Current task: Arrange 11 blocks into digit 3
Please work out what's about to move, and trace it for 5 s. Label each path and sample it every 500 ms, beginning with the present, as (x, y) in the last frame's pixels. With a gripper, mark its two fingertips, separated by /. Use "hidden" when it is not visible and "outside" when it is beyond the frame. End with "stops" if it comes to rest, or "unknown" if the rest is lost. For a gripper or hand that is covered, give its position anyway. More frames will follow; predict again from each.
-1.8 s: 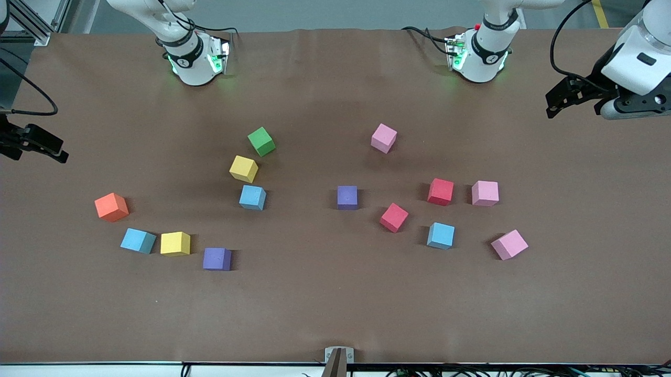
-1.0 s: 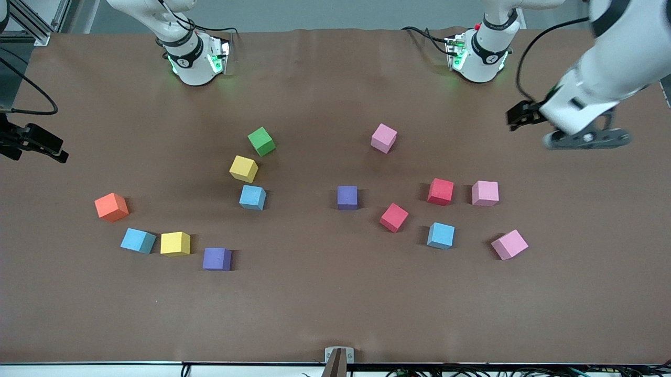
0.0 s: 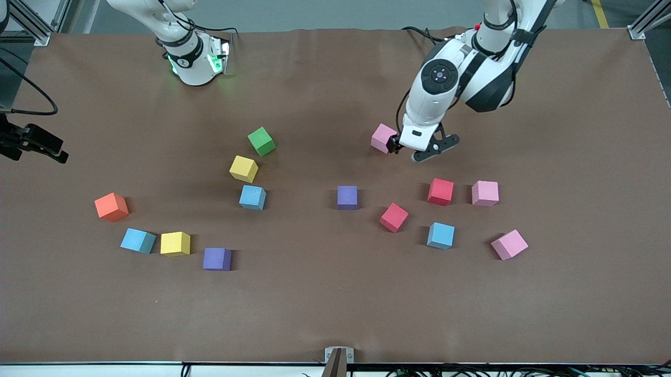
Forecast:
pink cube: (384, 138) (384, 138) (384, 138) (384, 139) (381, 138) (366, 139) (340, 141) (338, 135) stops
robot's left gripper: (396, 152)/(422, 140) (383, 151)/(399, 131) (381, 147)/(393, 126) (380, 146)/(390, 128) (377, 142)/(385, 130) (360, 140)/(371, 132) (330, 140)/(344, 137) (330, 133)/(343, 132) stops
robot's right gripper: (22, 157)/(65, 160) (25, 158)/(67, 161) (48, 176)/(88, 178) (86, 192)/(124, 190) (131, 207)/(167, 202) (153, 206)/(187, 201) (198, 208)/(230, 204) (225, 203)/(255, 201) (234, 204)/(262, 201) stops

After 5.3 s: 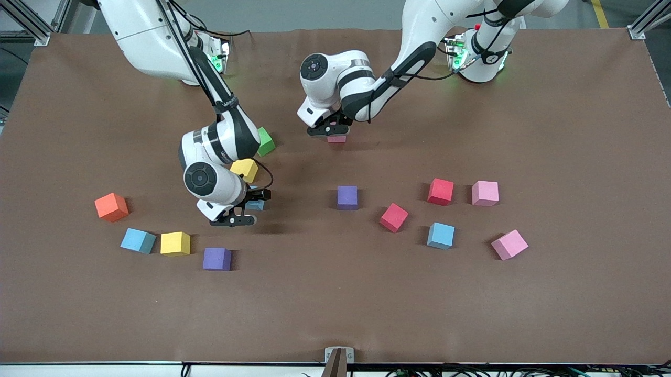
light blue cube: (253, 198) (253, 198) (253, 198) (253, 198) (259, 198) (270, 200) (272, 195) (262, 187) (260, 173) (280, 160) (293, 151)
robot's left gripper: (329, 129)/(342, 128) (324, 129)/(343, 128) (318, 132)/(344, 129) (336, 172)/(364, 167) (337, 192)/(365, 188) (341, 206)/(369, 204) (333, 203)/(361, 201) (331, 199)/(357, 198) (332, 200)/(357, 199) (335, 200)/(354, 199) (341, 202)/(356, 197)
robot's right gripper: (237, 198)/(264, 197) (237, 198)/(264, 197) (240, 197)/(263, 197) (245, 196)/(261, 197) (248, 196)/(263, 200) (270, 192)/(282, 200) (270, 187)/(281, 198) (257, 185)/(267, 197) (249, 168)/(258, 180) (280, 151)/(285, 164) (291, 144)/(293, 158)

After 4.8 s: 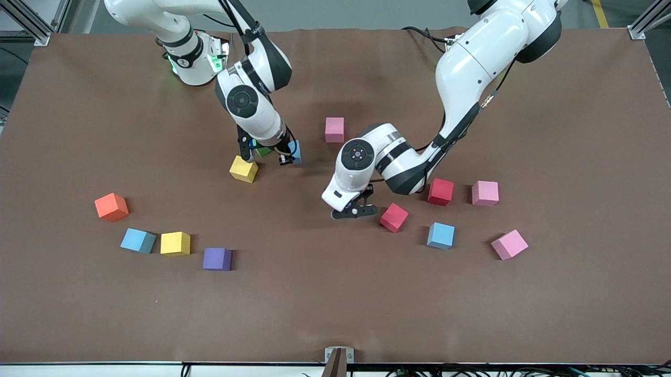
light blue cube: (290, 153) (297, 147) (305, 139) (306, 136) (306, 136) (307, 135) (309, 133) (310, 132) (312, 131) stops
purple cube: hidden hidden (364, 169) (365, 157) (364, 147) (362, 140) (357, 135) (355, 133) stops
robot's left gripper: (338, 201)/(354, 199) (353, 196)/(367, 188) (366, 179)/(374, 166) (369, 164)/(369, 149) (364, 152)/(364, 138) (364, 146)/(364, 133) (358, 139)/(359, 126) stops
robot's right gripper: (288, 145)/(291, 158) (296, 139)/(297, 153) (303, 130)/(304, 143) (304, 127)/(306, 140) (303, 127)/(305, 140) (306, 128)/(307, 140) (308, 125)/(309, 138) (308, 124)/(309, 137) (310, 124)/(312, 136) stops

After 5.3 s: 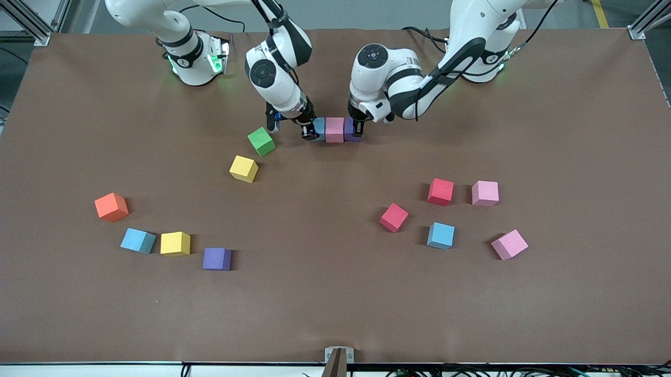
robot's left gripper: (355, 135)/(356, 122) (355, 136)/(355, 123) (355, 136)/(355, 123) (354, 136)/(355, 123) (353, 139)/(354, 117) (351, 136)/(353, 114) (349, 130)/(353, 107) (347, 137)/(351, 114) (346, 145)/(349, 120) (377, 181)/(379, 153) (421, 222)/(429, 193)
robot's right gripper: (315, 120)/(316, 135) (315, 116)/(316, 139) (315, 116)/(316, 139) (314, 113)/(315, 136) (314, 113)/(315, 136) (315, 113)/(314, 137) (315, 113)/(314, 137) (316, 115)/(314, 139) (314, 113)/(312, 139) (277, 137)/(280, 163) (221, 178)/(236, 199)

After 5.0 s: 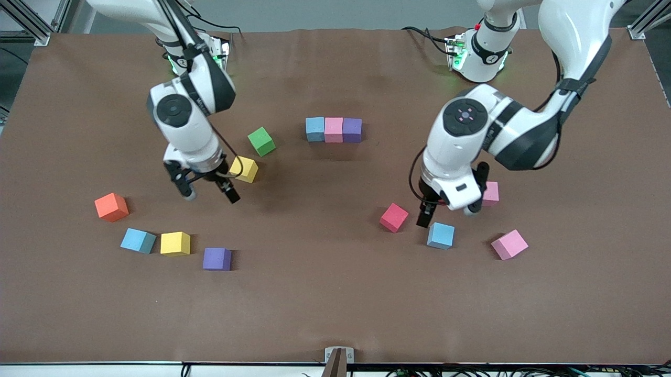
purple cube: (217, 259) (217, 259) (217, 259) (217, 259) (217, 259) (217, 259) (217, 259) (217, 259) (219, 259) (222, 259) (255, 234)
robot's left gripper: (422, 223)/(430, 194) (453, 235)/(472, 211) (441, 230)/(467, 212) (408, 221)/(430, 201) (397, 228)/(411, 204) (394, 230)/(408, 206) (392, 230)/(404, 210) (390, 226)/(399, 212) (390, 226)/(398, 213) (390, 228)/(399, 215) (395, 226)/(404, 213)
robot's right gripper: (220, 179)/(235, 200) (201, 232)/(226, 243) (205, 243)/(233, 249) (195, 256)/(226, 257) (190, 265)/(220, 263) (192, 261)/(222, 262) (197, 263)/(226, 262) (199, 263)/(228, 261) (208, 262)/(229, 261) (212, 262)/(229, 261) (243, 240)/(260, 238)

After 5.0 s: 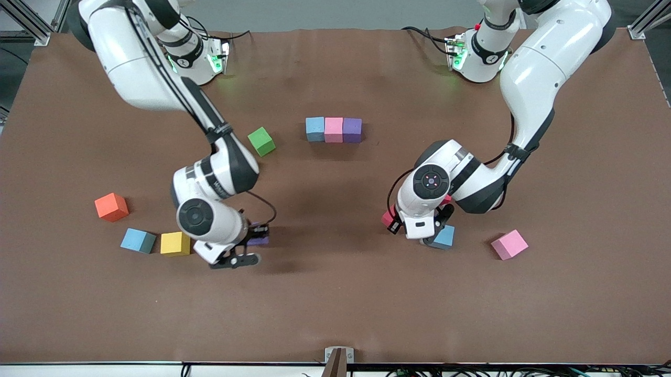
purple cube: (256, 234) (297, 196) (305, 167) (311, 157) (313, 153) (313, 151) stops
red cube: (395, 217) (402, 215) (403, 214) (403, 214) (404, 213) (406, 213) stops
robot's left gripper: (395, 226)/(404, 213) (402, 222)/(412, 209) (403, 222)/(413, 209) (403, 222)/(413, 209) (403, 220)/(413, 207) (407, 221)/(417, 208) stops
robot's right gripper: (244, 239)/(261, 237) (288, 197)/(305, 197) (297, 169)/(313, 169) (302, 162)/(318, 162) (304, 157)/(319, 159) stops

